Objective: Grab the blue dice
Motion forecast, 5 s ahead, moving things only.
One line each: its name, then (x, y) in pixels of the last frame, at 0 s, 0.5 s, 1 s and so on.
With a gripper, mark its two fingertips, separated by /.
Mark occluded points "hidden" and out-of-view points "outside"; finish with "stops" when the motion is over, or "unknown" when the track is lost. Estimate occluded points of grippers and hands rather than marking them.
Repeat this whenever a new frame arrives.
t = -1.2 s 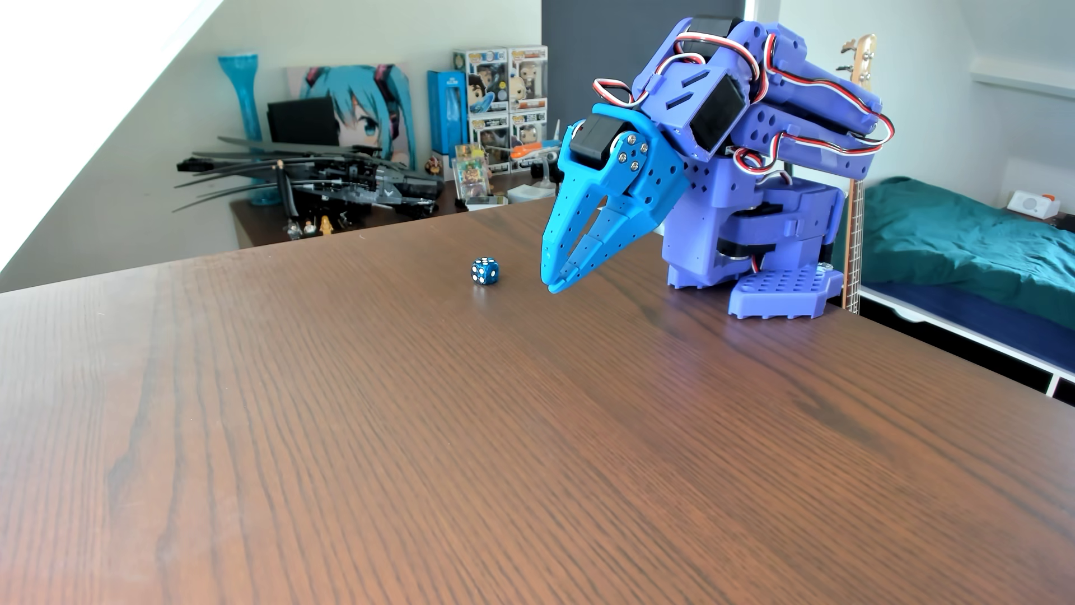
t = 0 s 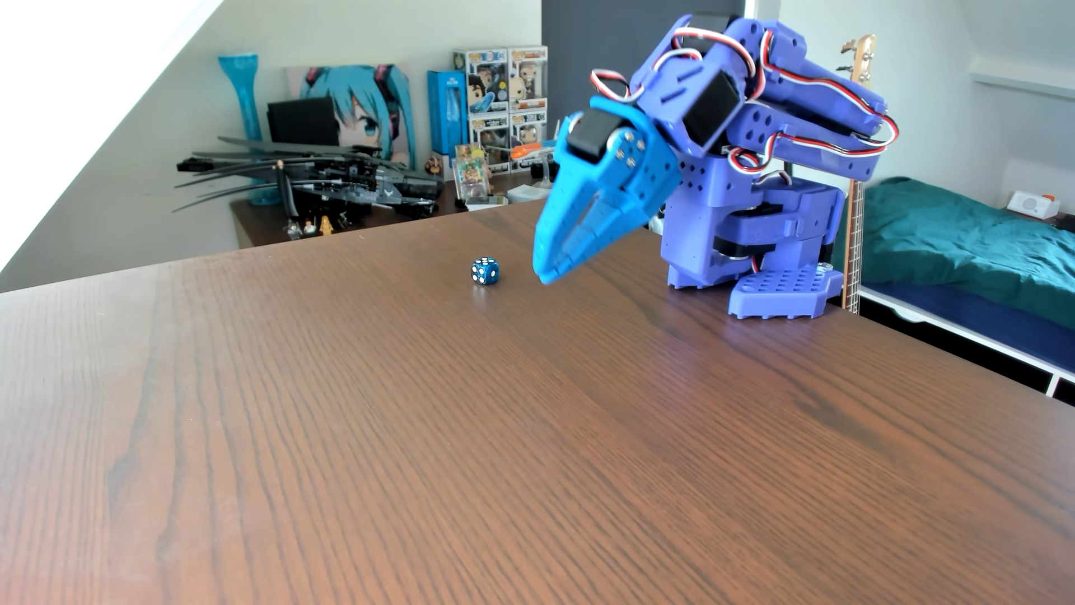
blue dice: (485, 271) (485, 271) (485, 271) (485, 271) (485, 271) (485, 271) (485, 271) (485, 271) (492, 268) (507, 262) (474, 116)
blue robot gripper: (539, 274)/(546, 282) (497, 173)/(506, 182) (479, 158)/(489, 163) (486, 235)/(507, 234) (480, 249)/(522, 245) (475, 250)/(530, 245) (471, 259)/(533, 252) (465, 272)/(526, 263) (468, 271)/(519, 264) (492, 267)/(517, 264) (454, 119)/(482, 133)

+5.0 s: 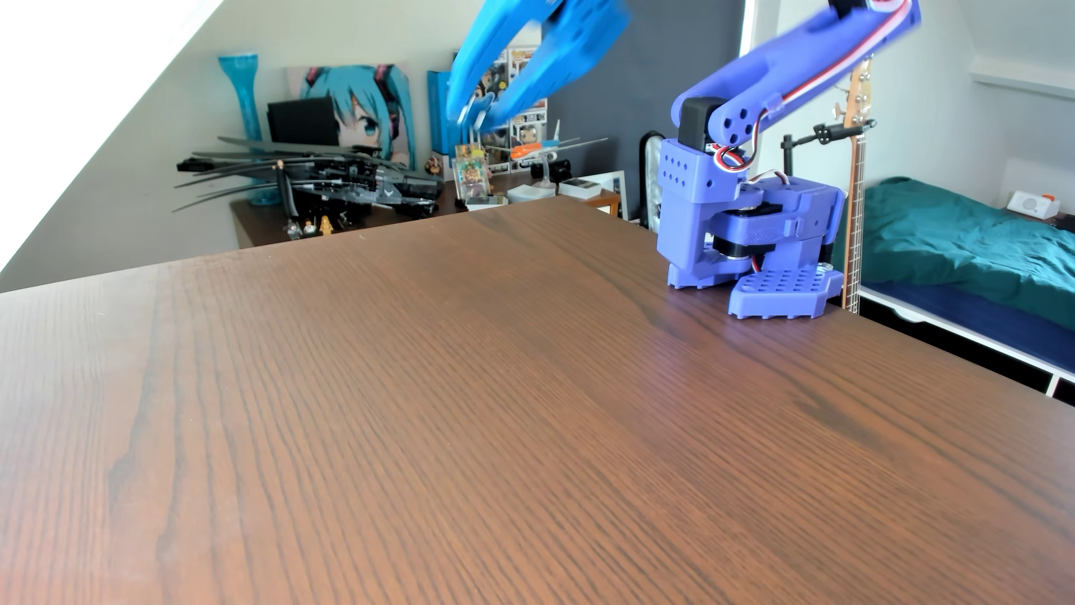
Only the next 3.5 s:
blue dice: (474, 116) (455, 171) (412, 314) (342, 286) (322, 286) stops
blue robot gripper: (454, 119)/(482, 133) (432, 168)/(459, 187) (390, 155)/(467, 187) (400, 161)/(472, 192) (464, 182)/(497, 196) (530, 213)/(536, 223) (551, 283)/(558, 291) (564, 291)/(571, 299)

